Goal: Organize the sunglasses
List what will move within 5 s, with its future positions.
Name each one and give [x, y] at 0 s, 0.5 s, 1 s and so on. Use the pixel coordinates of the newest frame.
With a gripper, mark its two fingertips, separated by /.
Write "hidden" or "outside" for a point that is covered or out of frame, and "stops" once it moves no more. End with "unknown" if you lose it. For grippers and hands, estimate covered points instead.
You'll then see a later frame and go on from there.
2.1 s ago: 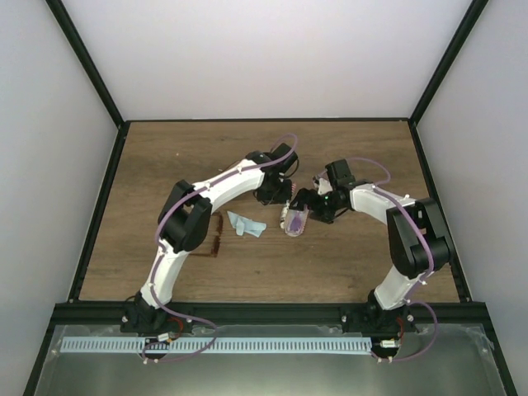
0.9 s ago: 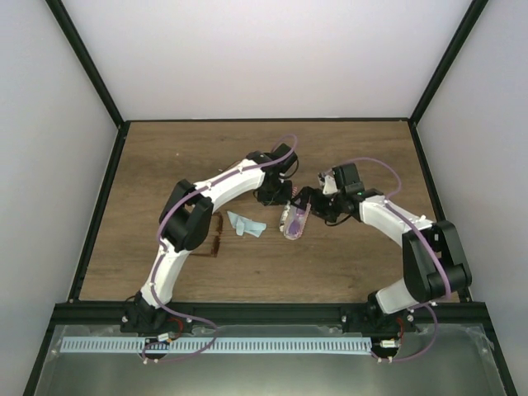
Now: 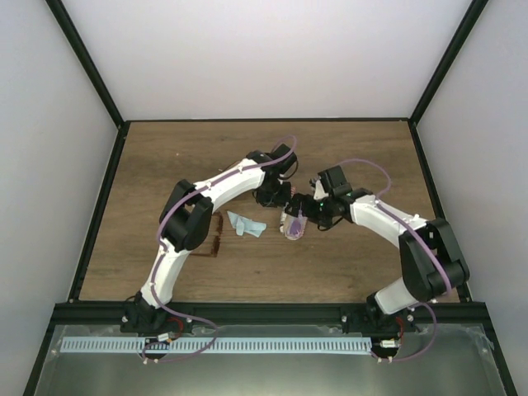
right gripper: [286, 210]/[296, 215] [293, 211]/[304, 217] [306, 216]/[312, 221] [311, 220]/[314, 223] [309, 213]/[313, 217] [305, 215]/[309, 218] [304, 214]/[307, 218] [303, 214]/[307, 218] [302, 215]/[305, 219] [293, 212]/[297, 216] [293, 206]/[299, 212]

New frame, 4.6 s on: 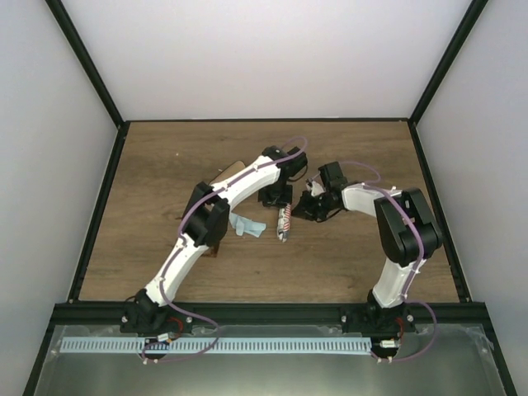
flag-print glasses case: [285, 221] [286, 219] [287, 218] [288, 217] [289, 216] [291, 218] [291, 223] [293, 223] [295, 223] [297, 221] [298, 219]
left gripper: [277, 207]/[287, 206] [278, 204]/[288, 204] [279, 202]/[289, 201] [281, 202]/[292, 201] [284, 203]/[295, 202] [288, 206]/[299, 204] [291, 210]/[301, 207] [277, 202]/[282, 193] [264, 195]/[262, 178] [249, 201]/[249, 184] [234, 218]/[241, 206]
right gripper: [292, 212]/[295, 216] [293, 205]/[300, 212] [295, 198]/[304, 207] [299, 202]/[308, 210] [305, 213]/[311, 218] [308, 219]/[312, 224] [303, 217]/[307, 221] [290, 214]/[299, 221] [277, 212]/[291, 220] [271, 211]/[285, 219] [270, 211]/[280, 217]

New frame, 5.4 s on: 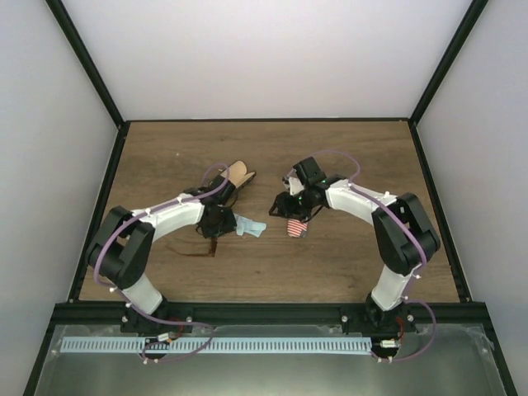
flag-print glasses case: [299, 217] [307, 205] [310, 202] stops
left gripper: [221, 233]/[234, 226] [217, 232]/[230, 226] [223, 222]/[234, 215] [225, 218]/[235, 211] [224, 219]/[233, 212] [223, 220]/[232, 215] [223, 221]/[232, 215] [223, 221]/[232, 215] [223, 221]/[232, 215] [223, 221]/[232, 215] [229, 212]/[232, 201]
right gripper: [269, 212]/[276, 215] [284, 210]/[288, 214] [270, 214]/[272, 222] [260, 216]/[263, 227] [257, 217]/[261, 228] [258, 220]/[262, 230] [259, 220]/[263, 229] [259, 221]/[262, 228] [258, 223]/[260, 229] [258, 224]/[260, 229] [255, 213]/[258, 218]

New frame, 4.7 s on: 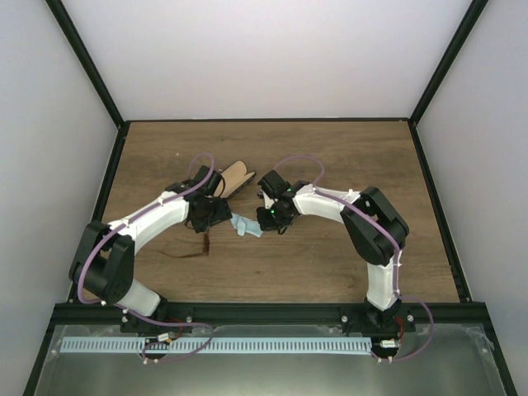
light blue cleaning cloth: [246, 225] [248, 211] [250, 201] [252, 196] [253, 191] [256, 185] [258, 183] [261, 182] [260, 169] [258, 171] [259, 177]
left gripper: [223, 221]/[232, 215] [235, 204]/[233, 188] [241, 198]/[234, 180] [242, 208]/[239, 190] [251, 219]/[251, 199] [258, 221]/[260, 199] [256, 219]/[260, 198] [256, 218]/[261, 197] [262, 215]/[265, 191] [251, 205]/[256, 182] [245, 202]/[249, 179]
right gripper: [258, 224]/[261, 229] [253, 204]/[255, 208] [248, 189]/[251, 193] [247, 183]/[250, 186] [250, 176]/[252, 180] [254, 170]/[256, 172] [256, 168]/[258, 170] [257, 167]/[259, 169] [251, 153]/[253, 156] [253, 154]/[254, 156] [254, 159]/[256, 161]

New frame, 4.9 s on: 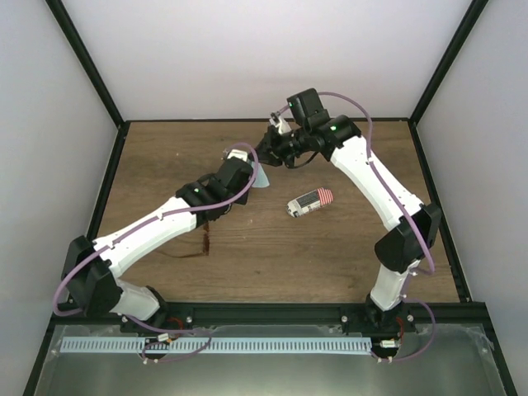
left gripper: [246, 203]/[250, 180] [237, 197]/[240, 174] [238, 204]/[244, 181] [236, 207]/[241, 184] [245, 210]/[250, 187] [255, 211]/[260, 188] [258, 210]/[263, 187] stops

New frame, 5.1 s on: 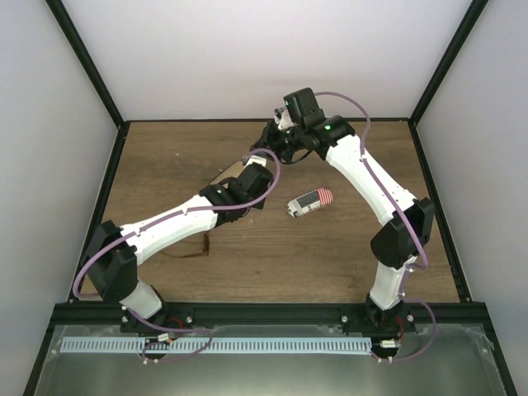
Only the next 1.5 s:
light blue cleaning cloth: hidden [260, 173] [260, 188] [260, 207]
left gripper: [262, 208]/[267, 185] [254, 200]/[258, 177] stops
right gripper: [251, 149]/[252, 152] [255, 154]/[257, 157] [256, 156]/[263, 160] [255, 155]/[270, 162]

